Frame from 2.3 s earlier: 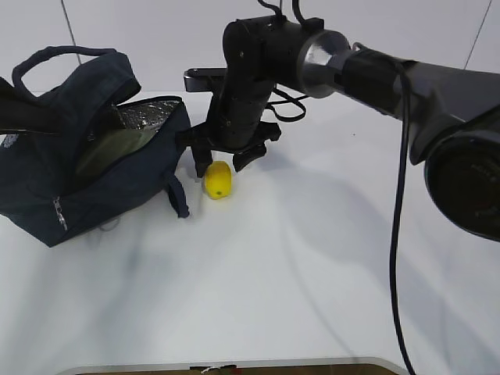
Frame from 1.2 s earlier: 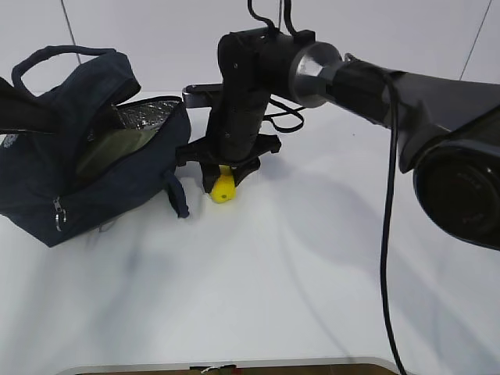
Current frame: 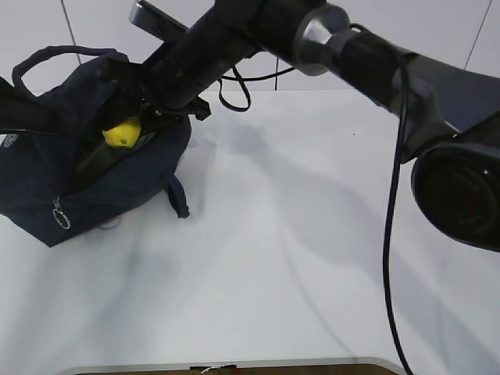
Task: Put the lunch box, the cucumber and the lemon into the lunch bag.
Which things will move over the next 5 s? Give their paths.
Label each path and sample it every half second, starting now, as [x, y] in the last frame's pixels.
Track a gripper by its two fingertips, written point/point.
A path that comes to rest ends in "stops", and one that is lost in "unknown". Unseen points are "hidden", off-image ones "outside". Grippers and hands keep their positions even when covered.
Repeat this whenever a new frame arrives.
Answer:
robot's right gripper: [109, 123]/[132, 130] [100, 130]/[131, 140] [96, 128]/[135, 140] [134, 120]/[170, 132] [176, 98]/[214, 98] [204, 141]/[240, 134] [196, 146]/[234, 143] [167, 142]/[204, 148] [153, 154]/[189, 164] [154, 157]/[189, 164] [159, 165]/[193, 170]

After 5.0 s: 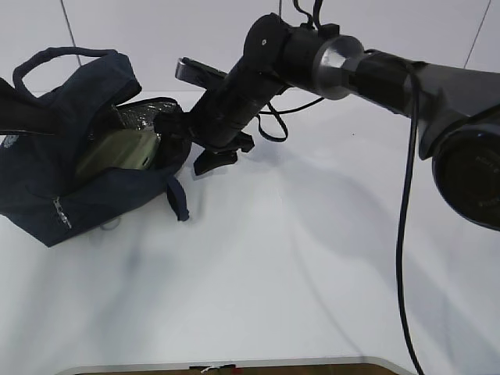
navy lunch bag: [87, 152] [86, 152] [86, 153] [101, 152] [165, 145] [233, 152] [243, 153] [245, 154] [256, 155] stops
green lunch box: [114, 159] [114, 159] [115, 159] [125, 154] [155, 145] hidden [243, 153] hidden hidden hidden hidden
robot's left gripper: [64, 127]/[64, 127] [64, 127]/[64, 127] [65, 129]/[66, 129] [68, 126]/[68, 126] [125, 124]/[125, 123] [202, 129]/[203, 128] [218, 138]/[218, 137] [211, 143]/[225, 128] [175, 126]/[188, 111] [151, 159]/[165, 148] [92, 192]/[110, 187]
robot's right gripper: [159, 165]/[193, 170] [171, 169]/[181, 170] [170, 168]/[171, 168] [185, 145]/[185, 145] [220, 85]/[221, 85] [265, 86]/[266, 86] [266, 86]/[270, 84] [252, 85]/[281, 75] [252, 45]/[285, 36] outside [250, 15]/[288, 8]

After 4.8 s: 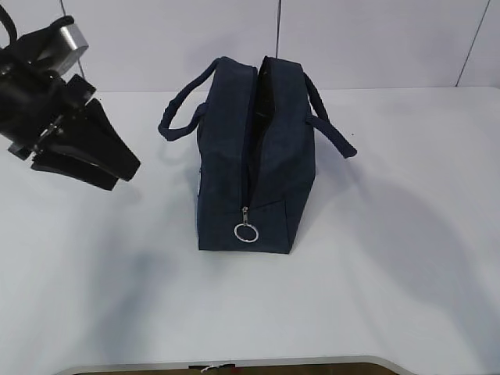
robot's left gripper: [124, 183]/[140, 175] [38, 185]/[58, 183] outside/[1, 134] outside stops
robot's right gripper: outside [288, 77]/[322, 63] [320, 97]/[350, 78] [318, 131]/[348, 111] [319, 155]/[347, 136] [293, 208]/[312, 192] [272, 233]/[289, 216] [261, 251]/[277, 234] [269, 251]/[287, 236] [266, 267]/[283, 251] [253, 263]/[269, 247]

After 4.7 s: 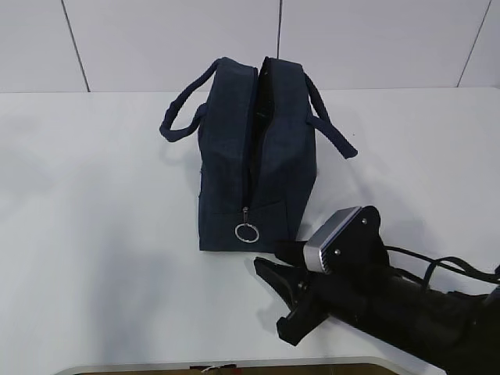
robot's right gripper: [259, 268]/[275, 252] [248, 253]/[264, 237] [243, 257]/[258, 241] [234, 250]/[249, 234] [226, 249]/[241, 232] [228, 245]/[243, 228] [230, 242]/[243, 228] [237, 252]/[248, 240] [243, 253]/[255, 242] [243, 250]/[255, 239] [238, 251]/[249, 239]

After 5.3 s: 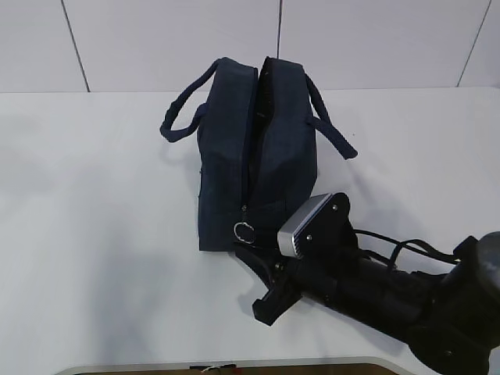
robot's left gripper: outside outside outside outside outside [15, 263]/[27, 270] [115, 228]/[128, 238] [183, 244]/[197, 258] [190, 220]/[211, 238] [209, 216]/[230, 236] [209, 212]/[231, 231]
robot's right gripper: [238, 251]/[249, 239] [237, 247]/[248, 236] [243, 242]/[245, 239] [243, 236]/[244, 236] [251, 234]/[251, 233] [253, 216]/[253, 216] [260, 216]/[260, 216] [268, 215]/[268, 215] [261, 196]/[262, 196] [269, 178]/[269, 178] [268, 134]/[268, 134]

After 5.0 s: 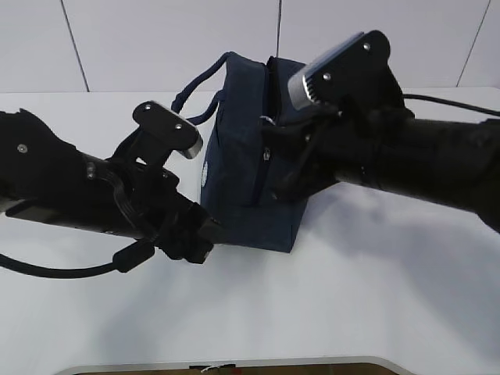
robot's left gripper: [209, 213]/[231, 233] [211, 209]/[233, 227] [226, 177]/[250, 194] [229, 161]/[254, 178] [229, 161]/[254, 178] [228, 156]/[252, 172] [236, 167]/[244, 172] [240, 172]/[241, 172] [241, 176]/[242, 176] [238, 183]/[239, 183] [239, 183]/[239, 183]
robot's right gripper: [267, 138]/[268, 138] [272, 103]/[272, 103] [272, 102]/[272, 101] [272, 102]/[272, 101] [271, 101]/[272, 101] [269, 96]/[269, 96] [269, 96]/[269, 96] [268, 96]/[269, 96] [267, 86]/[268, 86] [265, 69]/[265, 69] [256, 60]/[256, 60]

